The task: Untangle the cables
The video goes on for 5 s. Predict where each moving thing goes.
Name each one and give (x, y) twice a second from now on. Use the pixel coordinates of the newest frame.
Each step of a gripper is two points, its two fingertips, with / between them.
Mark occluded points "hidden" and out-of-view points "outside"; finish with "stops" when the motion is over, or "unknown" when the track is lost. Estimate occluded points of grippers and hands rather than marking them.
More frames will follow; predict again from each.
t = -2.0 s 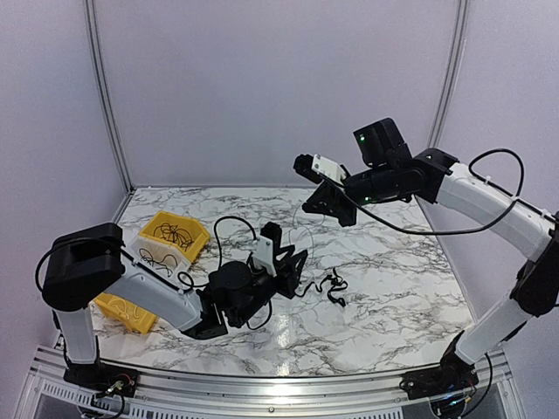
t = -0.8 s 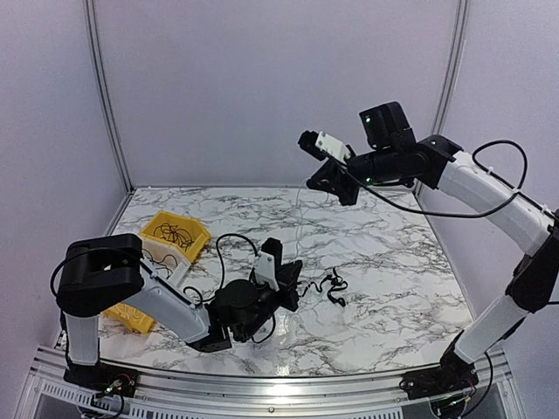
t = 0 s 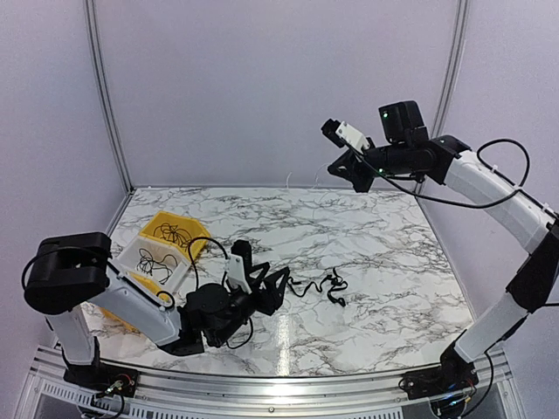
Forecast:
thin white cable: (310, 196) (311, 230) (307, 239) (304, 239) (299, 236) (294, 237) (294, 247) (296, 258) stops
robot's left gripper: (269, 266)/(288, 271) (280, 224)/(292, 227) (290, 221)/(301, 224) (293, 219)/(294, 219) (274, 234)/(275, 234) (268, 237)/(268, 237) (271, 246)/(271, 246) (283, 254)/(283, 254) (284, 255)/(284, 255) (282, 252)/(283, 253) (287, 241)/(287, 241)
robot's right gripper: (330, 170)/(330, 170) (314, 205)/(314, 205) (310, 208)/(311, 207) (310, 208)/(310, 208) (311, 208)/(311, 208) (313, 208)/(313, 208) (308, 223)/(312, 211) (290, 256)/(289, 237) (290, 255)/(289, 245) (288, 252)/(288, 251) (292, 245)/(292, 244)

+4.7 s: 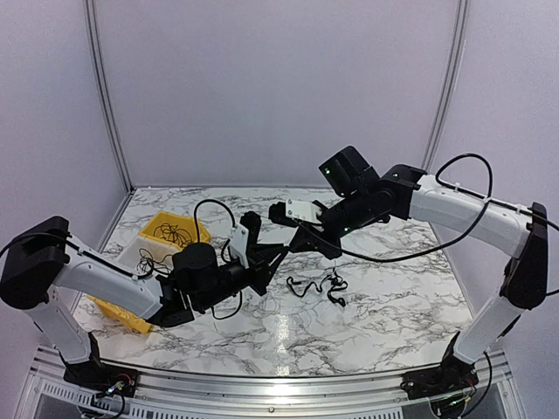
thin white cable: (298, 258) (297, 255) (295, 261) (302, 254) (305, 251) (305, 252) (305, 253) (307, 258) (309, 262) (309, 257) (297, 255)
robot's left gripper: (282, 247)/(286, 250) (287, 237)/(287, 237) (246, 217)/(259, 217) (246, 238)/(265, 246) (276, 234)/(291, 244) (275, 234)/(292, 244) (273, 232)/(286, 240) (265, 209)/(271, 211) (237, 199)/(257, 211) (280, 235)/(293, 250) (288, 234)/(290, 235)
robot's right gripper: (290, 251)/(290, 250) (292, 242)/(292, 241) (283, 256)/(283, 256) (287, 240)/(287, 240) (288, 233)/(288, 233) (288, 233)/(288, 232) (288, 235)/(288, 235) (290, 246)/(290, 246) (294, 251)/(294, 251) (291, 243)/(291, 243) (292, 243)/(292, 242)

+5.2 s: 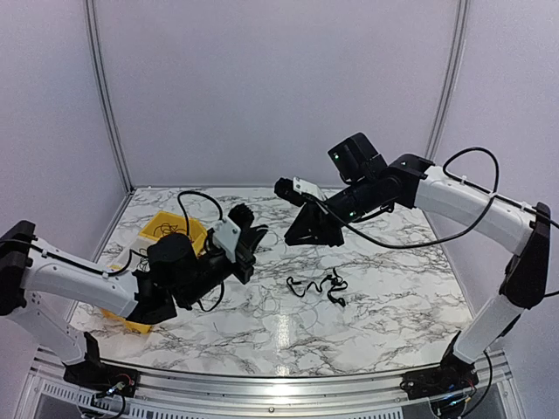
thin white cable: (285, 254) (215, 206) (148, 212) (103, 252) (115, 258) (123, 283) (130, 293) (133, 302) stops
robot's left gripper: (265, 228)/(265, 228) (197, 174)/(197, 174) (114, 173)/(115, 173) (79, 199)/(80, 199) (89, 216)/(89, 216) (83, 233)/(84, 233) (107, 274)/(107, 274) (114, 290)/(132, 288) (157, 246)/(180, 242) (230, 284)/(248, 281) (243, 286)/(258, 282)
robot's right gripper: (288, 241)/(288, 237) (303, 268)/(304, 257) (302, 279)/(303, 268) stops

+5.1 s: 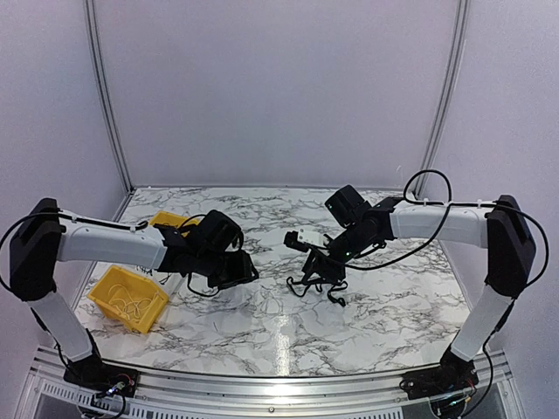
thin white cable: (268, 300) (268, 300) (271, 292) (274, 278) (275, 277) (279, 264) (288, 227) (305, 156) (304, 146) (342, 114) (314, 194)
robot's left gripper: (242, 281)/(258, 277) (255, 296)/(259, 295) (279, 254)/(279, 254) (283, 244)/(283, 244) (278, 246)/(282, 247) (287, 252)/(292, 253) (289, 257)/(294, 258) (278, 272)/(283, 273) (253, 272)/(261, 272) (249, 269)/(258, 268) (228, 226)/(242, 228)
robot's right gripper: (304, 283)/(305, 271) (304, 283)/(305, 272) (294, 256)/(297, 239) (291, 253)/(291, 239) (289, 247)/(289, 247) (291, 234)/(291, 234) (301, 185)/(301, 185) (340, 96)/(340, 95) (349, 85)/(349, 84) (361, 89)/(361, 89) (325, 167)/(325, 166)

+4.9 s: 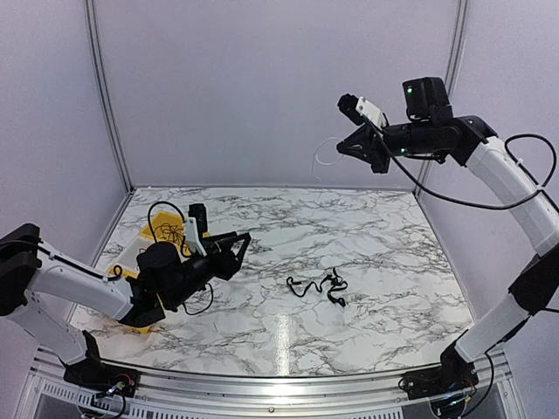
thin white cable: (322, 177) (294, 229) (277, 244) (255, 240) (216, 220) (137, 253) (113, 278) (126, 297) (127, 301) stops
robot's left gripper: (236, 235)/(249, 236) (234, 226)/(249, 234) (253, 221)/(267, 233) (267, 228)/(267, 229) (206, 190)/(207, 190) (114, 206)/(114, 206) (86, 245)/(86, 245) (101, 274)/(105, 273) (124, 285)/(124, 285) (182, 230)/(195, 228) (214, 250)/(229, 249)
robot's right gripper: (337, 150)/(338, 149) (302, 196)/(302, 196) (283, 221)/(283, 221) (283, 230)/(283, 224) (309, 255)/(311, 236) (311, 259)/(313, 241) (311, 263)/(313, 244) (310, 264)/(312, 246) (311, 267)/(313, 249) (323, 263)/(328, 245) (305, 293)/(307, 275)

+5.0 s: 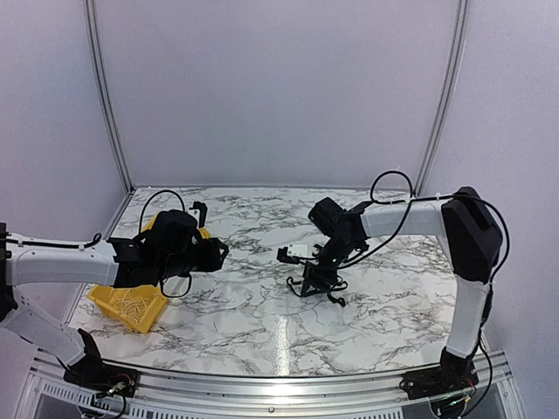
kinked black cable: (321, 286) (321, 286) (321, 285) (308, 255) (284, 245) (314, 280) (319, 272) (313, 262) (308, 262) (306, 263) (298, 267)
robot's left gripper: (212, 250)/(227, 250) (209, 255)/(224, 253) (211, 256)/(226, 254) (234, 260)/(248, 261) (243, 269)/(257, 269) (263, 265)/(276, 266) (291, 272)/(303, 274) (288, 279)/(298, 283) (279, 228)/(296, 239) (296, 217)/(308, 225) (281, 227)/(282, 227)
robot's right gripper: (304, 294)/(306, 277) (298, 287)/(300, 278) (296, 283)/(296, 283) (293, 197)/(293, 197) (299, 210)/(299, 209) (330, 266)/(330, 265) (340, 244)/(340, 244) (327, 227)/(327, 227) (317, 229)/(317, 228) (314, 229)/(314, 228) (323, 252)/(326, 234)

